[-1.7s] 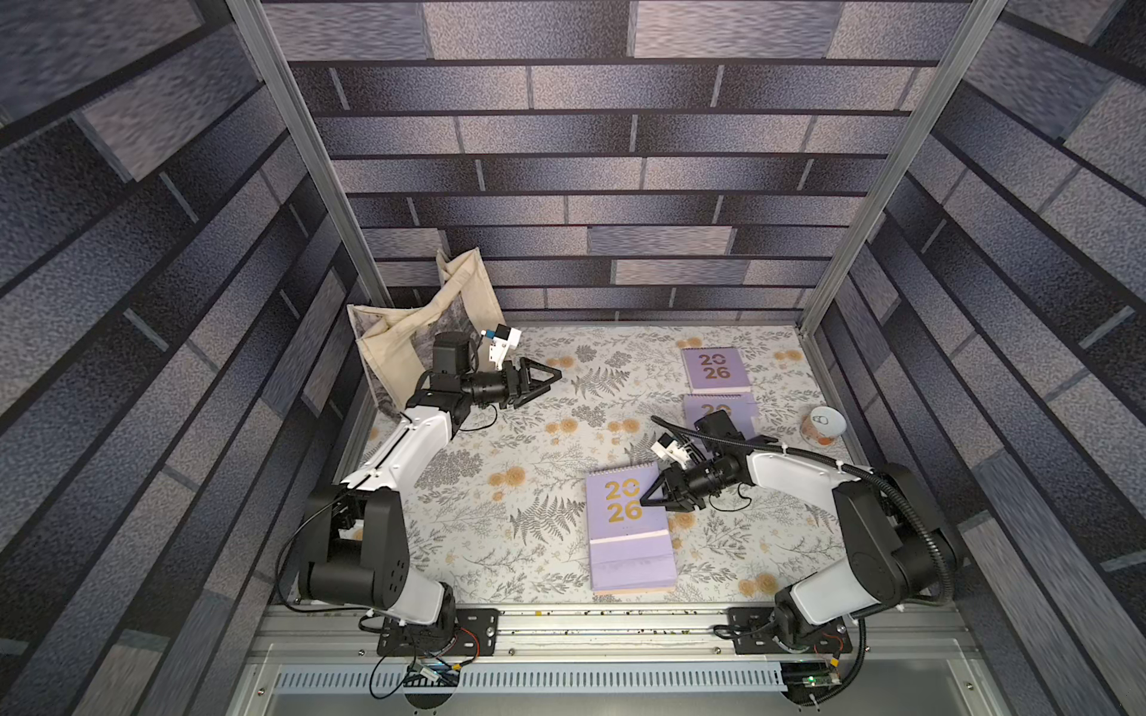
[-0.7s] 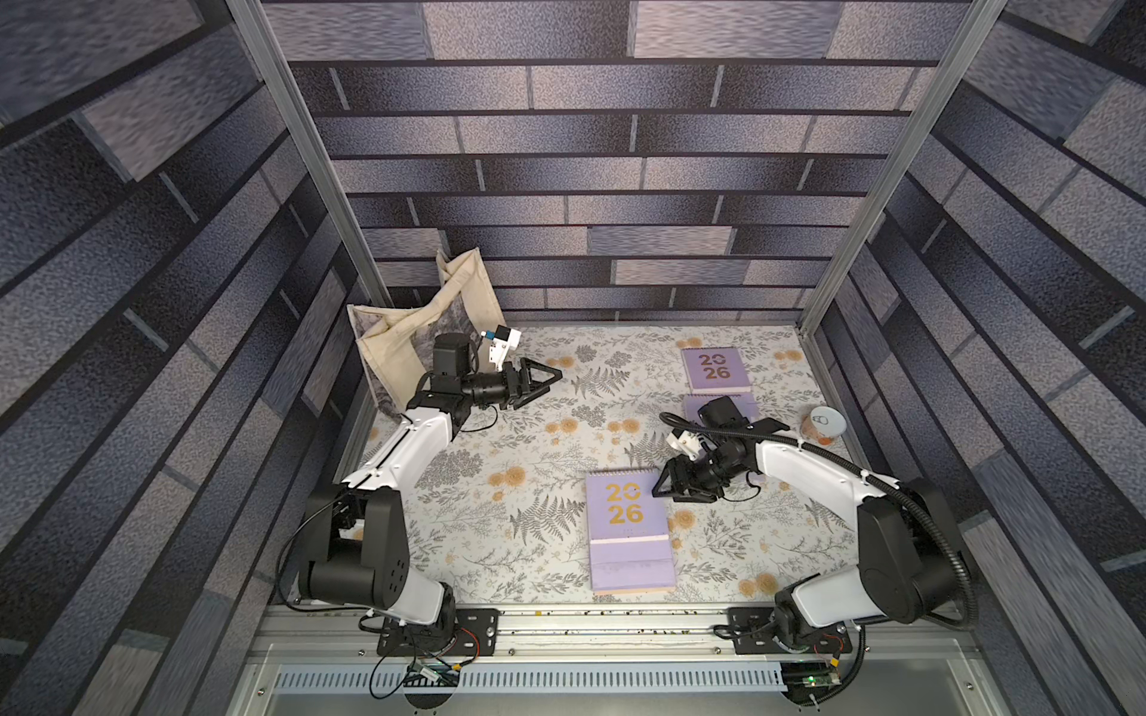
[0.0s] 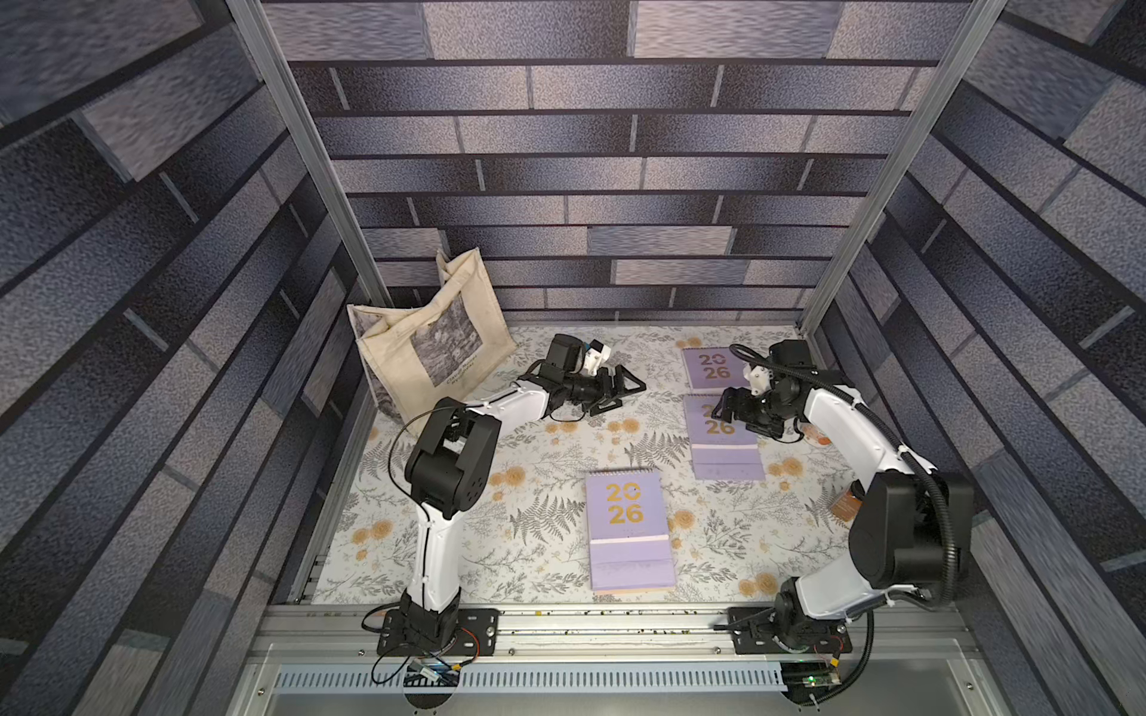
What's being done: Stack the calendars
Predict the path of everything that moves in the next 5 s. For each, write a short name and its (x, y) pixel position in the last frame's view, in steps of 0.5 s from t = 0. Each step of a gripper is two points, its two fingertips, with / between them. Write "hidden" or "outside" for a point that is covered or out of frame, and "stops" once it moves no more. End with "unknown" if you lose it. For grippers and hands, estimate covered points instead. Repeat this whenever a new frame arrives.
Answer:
purple 2026 desk calendar: (723, 437) (723, 437) (723, 437) (723, 437) (723, 437) (716, 434) (697, 417) (673, 391) (650, 365) (630, 394) (620, 406)
robot's left gripper: (621, 402)/(643, 386) (661, 402)/(685, 390) (670, 429)/(697, 421) (672, 428)/(701, 421) (679, 425)/(707, 415) (683, 421)/(709, 409) (685, 422)/(698, 415) (684, 408)/(686, 406) (635, 356)/(638, 354) (610, 372)/(611, 372) (601, 388)/(602, 387)
robot's right gripper: (713, 415)/(745, 426) (727, 406)/(759, 417) (736, 406)/(765, 419) (733, 410)/(761, 424) (730, 411)/(755, 425) (718, 406)/(740, 421) (709, 405)/(730, 418) (708, 404)/(730, 418) (719, 366)/(737, 376) (695, 372)/(709, 376) (668, 383)/(677, 382)

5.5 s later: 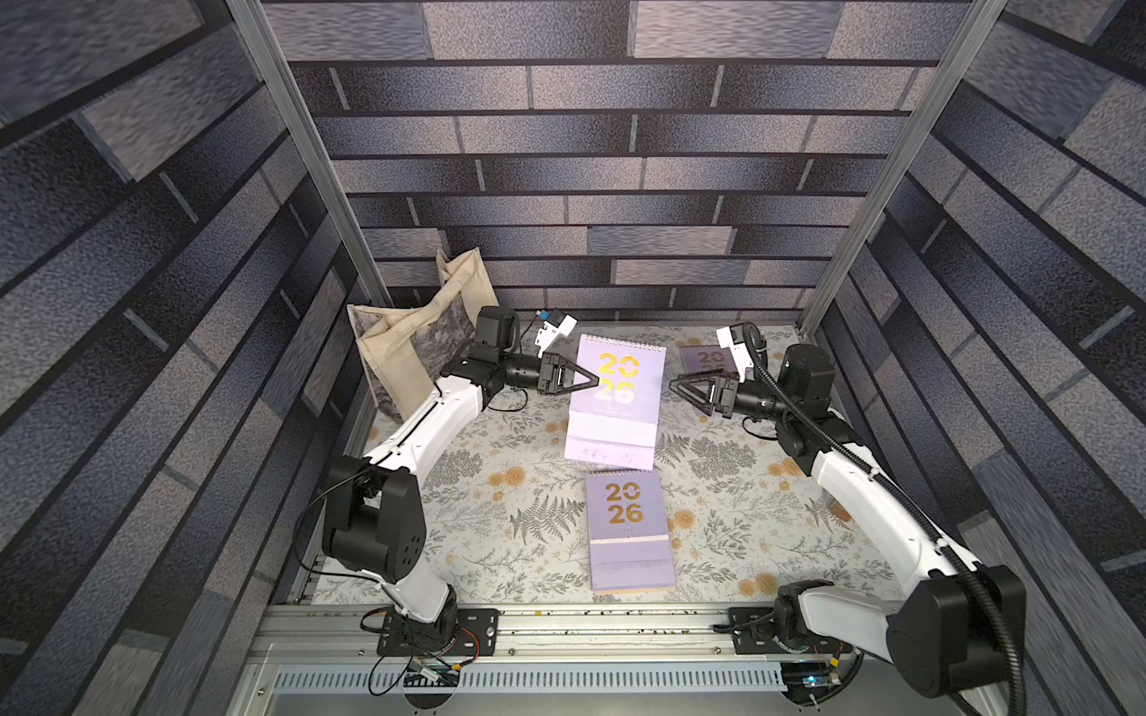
purple 2026 desk calendar: (616, 401) (617, 400) (625, 404) (625, 401) (623, 409) (629, 449) (630, 491) (628, 516) (628, 519) stops
robot's left gripper: (598, 383)/(598, 382) (600, 380)/(601, 380) (609, 385)/(610, 385) (610, 382)/(611, 382) (589, 375)/(596, 369) (556, 366)/(565, 357) (563, 371)/(572, 363) stops
robot's right gripper: (670, 384)/(677, 380) (653, 390)/(659, 385) (646, 385)/(650, 383) (644, 378)/(645, 378) (639, 381)/(639, 380) (641, 419)/(641, 421) (640, 472)/(641, 473) (635, 488)/(637, 489) (633, 491)/(635, 492) (634, 492)/(636, 494) (639, 497)/(647, 501)

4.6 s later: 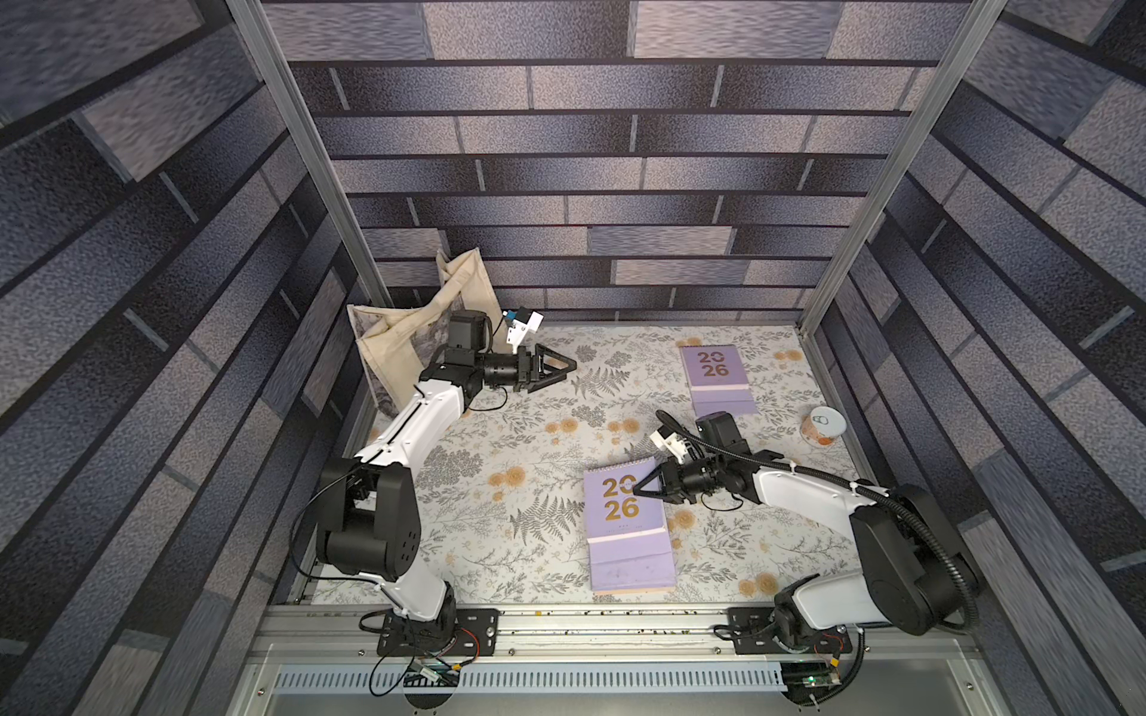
purple 2026 desk calendar: (718, 378) (718, 378) (718, 378) (718, 378) (718, 378) (718, 378) (718, 378) (718, 378) (711, 379) (694, 382) (685, 383)
robot's left gripper: (567, 376)/(576, 366) (568, 376)/(577, 367) (568, 377)/(578, 367) (569, 378)/(579, 368) (605, 362)/(625, 348) (659, 360)/(683, 346) (659, 366)/(686, 353) (656, 372)/(683, 358) stops
robot's right gripper: (635, 493)/(637, 494) (639, 497)/(649, 502) (645, 493)/(658, 496) (657, 485)/(677, 486) (685, 391)/(720, 399) (719, 362)/(752, 375) (727, 360)/(756, 373) (724, 359)/(751, 372) (717, 360)/(740, 372) (693, 366)/(715, 375) (689, 366)/(711, 376)

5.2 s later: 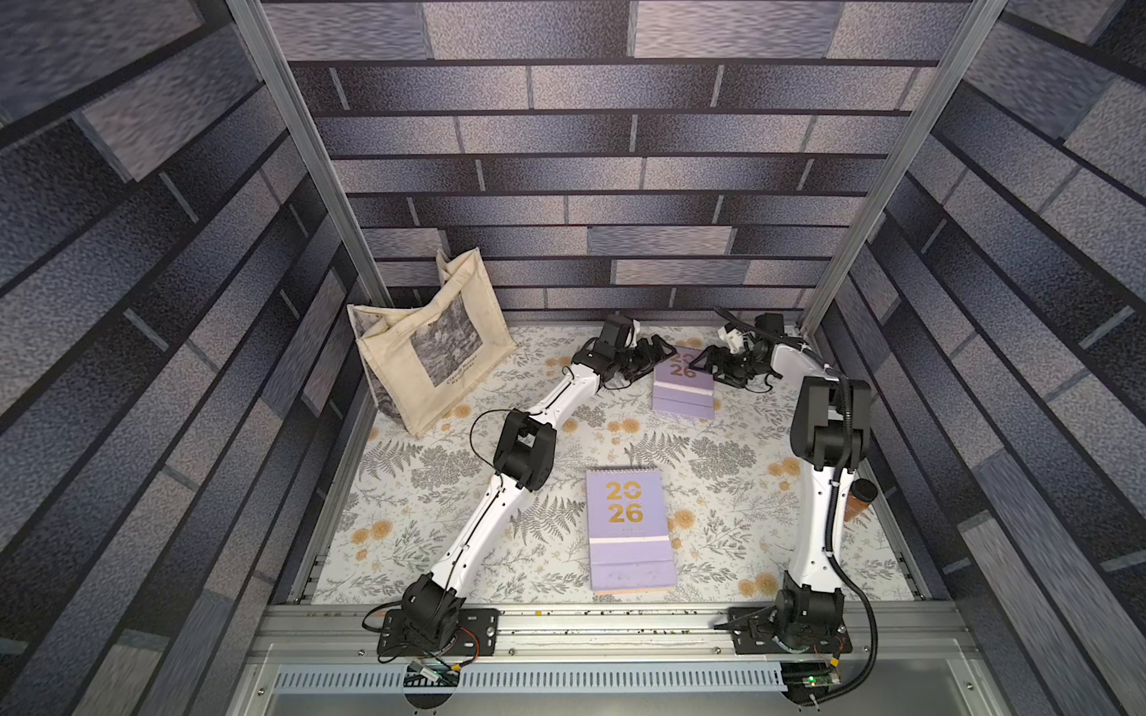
purple 2026 desk calendar: (684, 383) (680, 381) (679, 384) (677, 385) (677, 383) (677, 383) (627, 337) (615, 353) (622, 366) (630, 369) (632, 371)
robot's left gripper: (655, 368)/(677, 352) (668, 358)/(685, 342) (672, 379)/(686, 368) (661, 378)/(671, 369) (661, 373)/(667, 369) (658, 373)/(661, 371) (608, 328)/(609, 325) (589, 361)/(590, 360) (594, 360)/(595, 359) (603, 362)/(604, 361) (611, 366)/(612, 366)
robot's right gripper: (689, 367)/(710, 378) (684, 368)/(703, 381) (680, 370)/(699, 383) (682, 370)/(700, 383) (682, 371)/(700, 384) (687, 375)/(706, 389) (706, 357)/(722, 367) (698, 354)/(705, 352) (679, 375)/(681, 369) (670, 360)/(670, 353) (657, 351)/(656, 346)

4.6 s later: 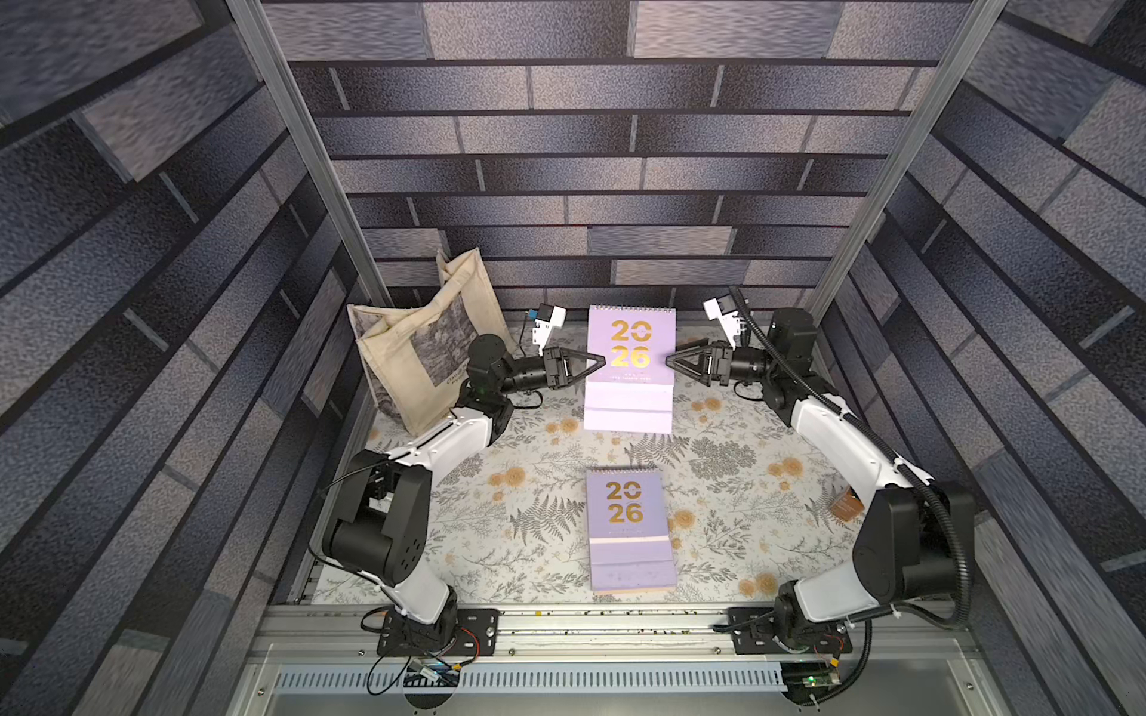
purple 2026 desk calendar: (630, 369) (633, 371) (635, 374) (636, 378) (634, 381) (614, 387) (612, 430) (618, 450) stops
robot's left gripper: (605, 362)/(605, 361) (612, 367)/(612, 366) (611, 367)/(613, 366) (609, 362)/(612, 360) (609, 360)/(609, 360) (583, 363)/(583, 361) (590, 422)/(590, 420) (588, 419)/(589, 416) (598, 424)/(599, 421) (604, 425)/(605, 423) (587, 430)/(593, 421)
robot's right gripper: (666, 360)/(666, 353) (655, 350)/(654, 347) (651, 350)/(651, 349) (649, 354)/(648, 354) (647, 357)/(646, 357) (655, 362)/(652, 360) (662, 379)/(665, 379) (662, 424)/(665, 427) (657, 429)/(657, 430) (649, 430)/(648, 431) (643, 434)/(643, 434)

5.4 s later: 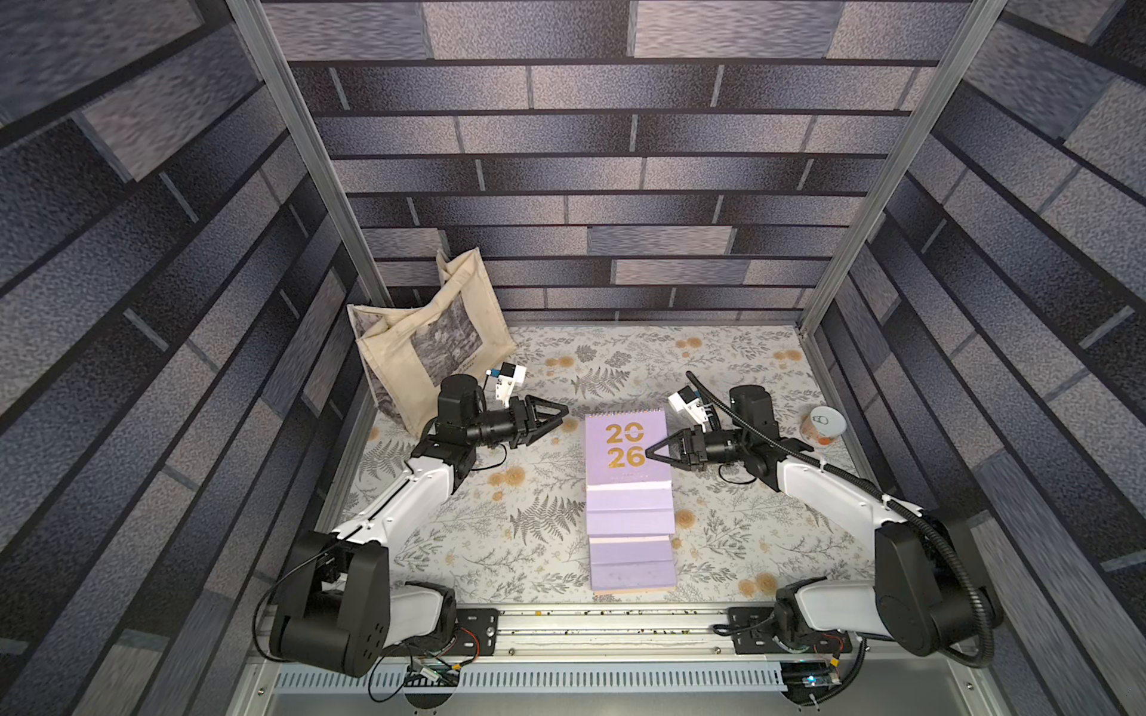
purple 2026 desk calendar: (628, 473) (629, 504) (630, 515) (630, 521) stops
robot's left gripper: (561, 420)/(567, 411) (561, 422)/(567, 413) (562, 419)/(567, 412) (562, 418)/(567, 411) (564, 417)/(568, 411) (563, 418)/(568, 411) (563, 419)/(568, 411) (563, 419)/(568, 411) (563, 420)/(568, 412) (558, 418)/(567, 406) (498, 399)/(519, 378)
robot's right gripper: (646, 455)/(646, 456) (645, 487)/(646, 488) (644, 497)/(645, 499) (645, 503)/(647, 505) (648, 507)/(655, 512) (648, 504)/(659, 509) (649, 504)/(663, 509) (652, 506)/(668, 511) (649, 505)/(666, 510) (653, 490)/(673, 492) (683, 426)/(722, 428)

